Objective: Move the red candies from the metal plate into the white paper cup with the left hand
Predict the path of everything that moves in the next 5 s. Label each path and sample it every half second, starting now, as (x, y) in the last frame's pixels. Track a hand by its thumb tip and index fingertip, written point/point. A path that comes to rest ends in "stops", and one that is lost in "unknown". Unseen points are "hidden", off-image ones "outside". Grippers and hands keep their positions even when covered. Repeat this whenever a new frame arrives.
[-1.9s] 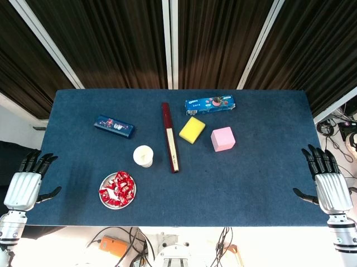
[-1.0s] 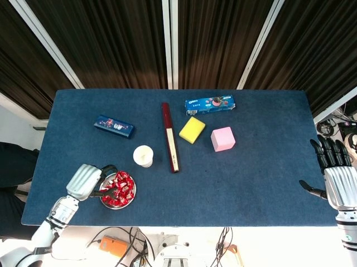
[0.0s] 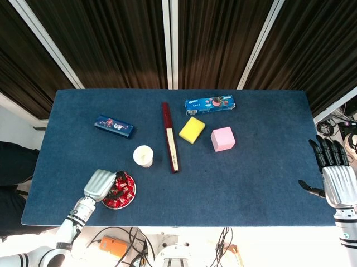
red wrapped candy: (119, 185) (119, 185) (120, 175) (138, 158) (144, 158) (146, 160) stops
red wrapped candy: (129, 181) (129, 181) (129, 181) (129, 181) (129, 181) (129, 181) (129, 181) (129, 181) (128, 180) (129, 166) (145, 149)
left robot hand: (123, 192)/(125, 181) (124, 190)/(122, 183) (122, 180)/(119, 172) (138, 162)/(136, 155) (129, 166)/(129, 152) (125, 177)/(127, 159) (135, 186)/(137, 172) (132, 186)/(133, 176) (131, 184)/(130, 176) (131, 169)/(129, 161) (147, 151)/(146, 145)

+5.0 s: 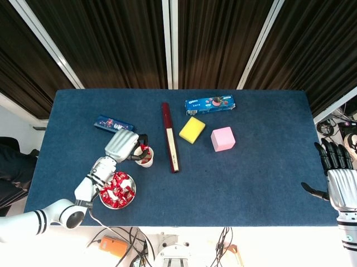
red wrapped candy: (145, 149) (145, 154) (144, 158) stops
red wrapped candy: (122, 176) (122, 176) (122, 176) (122, 176) (122, 176) (121, 175) (115, 176) (127, 162) (139, 152) (145, 154) (146, 156)
left robot hand: (147, 151)/(146, 145) (126, 161)/(125, 150) (117, 173)/(116, 160) (127, 181)/(128, 168) (125, 181)/(124, 170) (121, 180)/(121, 171) (116, 179)/(116, 172) (127, 166)/(128, 158) (140, 156)/(140, 148) (128, 158)/(130, 145) (117, 175)/(120, 160)

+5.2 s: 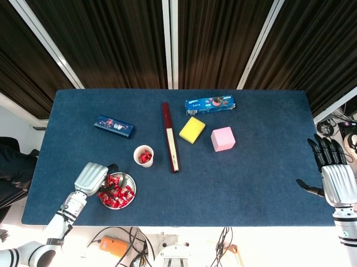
red wrapped candy: (114, 180) (114, 180) (114, 181) (119, 174) (130, 160) (142, 154) stops
red wrapped candy: (110, 187) (109, 185) (108, 184) (108, 184) (108, 184) (108, 184) (108, 184) (108, 184) (108, 183) (109, 183) (114, 179)
left robot hand: (114, 185)/(117, 170) (113, 186)/(116, 175) (113, 185)/(114, 175) (118, 177)/(118, 169) (129, 163)/(128, 154) (138, 157)/(139, 146) (115, 171)/(117, 158) (111, 188)/(114, 175) (110, 188)/(112, 177) (109, 188)/(110, 179) (114, 182)/(115, 175)

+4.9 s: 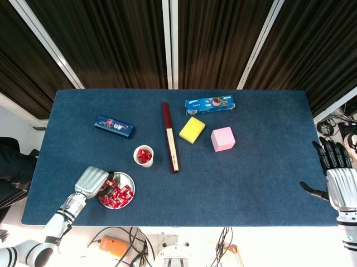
red wrapped candy: (110, 184) (130, 159) (143, 154) (144, 156) stops
red wrapped candy: (103, 190) (103, 190) (103, 190) (103, 190) (103, 190) (103, 190) (103, 189) (111, 180) (131, 161) (144, 154) (144, 156)
left robot hand: (110, 187)/(110, 180) (130, 162)/(131, 155) (142, 157)/(144, 149) (120, 164)/(122, 150) (106, 188)/(107, 175) (107, 194)/(108, 183) (104, 194)/(104, 185) (112, 183)/(110, 177) (131, 165)/(131, 158) (141, 158)/(141, 147) (131, 168)/(133, 152)

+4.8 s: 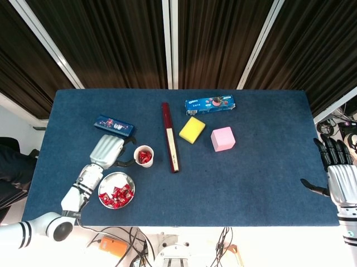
red wrapped candy: (116, 192) (116, 192) (116, 192) (116, 191) (116, 191) (117, 178) (136, 158) (143, 156) stops
left robot hand: (134, 160)/(136, 144) (126, 181)/(128, 166) (118, 195)/(121, 181) (114, 197)/(117, 185) (117, 195)/(117, 187) (118, 181)/(117, 173) (136, 162)/(136, 153) (138, 160)/(138, 145) (126, 179)/(127, 163) (131, 196)/(135, 180) (132, 198)/(133, 184)

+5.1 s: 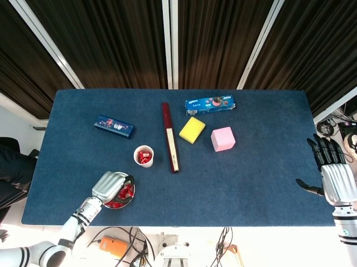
red wrapped candy: (128, 194) (126, 193) (125, 191) (123, 185) (124, 170) (143, 151) (145, 154) stops
red wrapped candy: (126, 189) (122, 188) (118, 189) (116, 189) (115, 187) (115, 187) (115, 187) (115, 187) (115, 187) (115, 188) (123, 171)
left robot hand: (131, 197)/(132, 185) (127, 197)/(126, 184) (125, 196)/(123, 187) (123, 190)/(121, 182) (124, 175)/(121, 168) (143, 156)/(140, 148) (134, 159)/(135, 146) (116, 178)/(119, 166) (113, 189)/(116, 179) (114, 193)/(117, 185) (122, 175)/(123, 167)

